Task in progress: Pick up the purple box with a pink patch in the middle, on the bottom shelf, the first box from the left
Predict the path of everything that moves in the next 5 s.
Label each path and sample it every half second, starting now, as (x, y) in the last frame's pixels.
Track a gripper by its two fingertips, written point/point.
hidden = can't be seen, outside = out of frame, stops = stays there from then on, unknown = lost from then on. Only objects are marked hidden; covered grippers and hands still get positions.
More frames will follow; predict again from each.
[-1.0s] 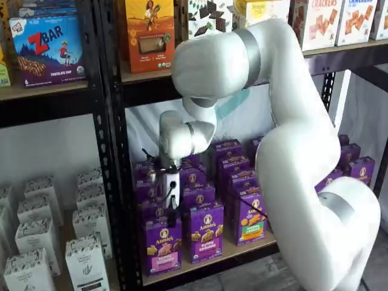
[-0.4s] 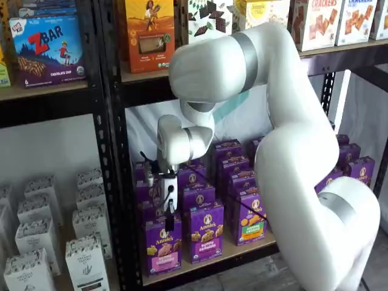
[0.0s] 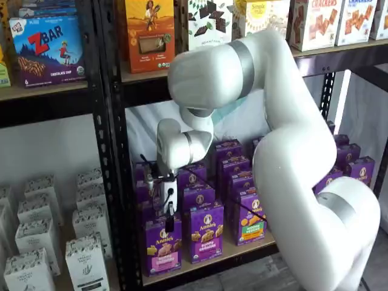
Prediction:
robot gripper: (170, 232)/(166, 217) (170, 233)/(166, 219) (170, 239)/(166, 225) (170, 243)/(166, 230) (170, 245)/(166, 232) (169, 245)/(166, 234) (169, 243)/(166, 235) (169, 242)/(167, 236) stops

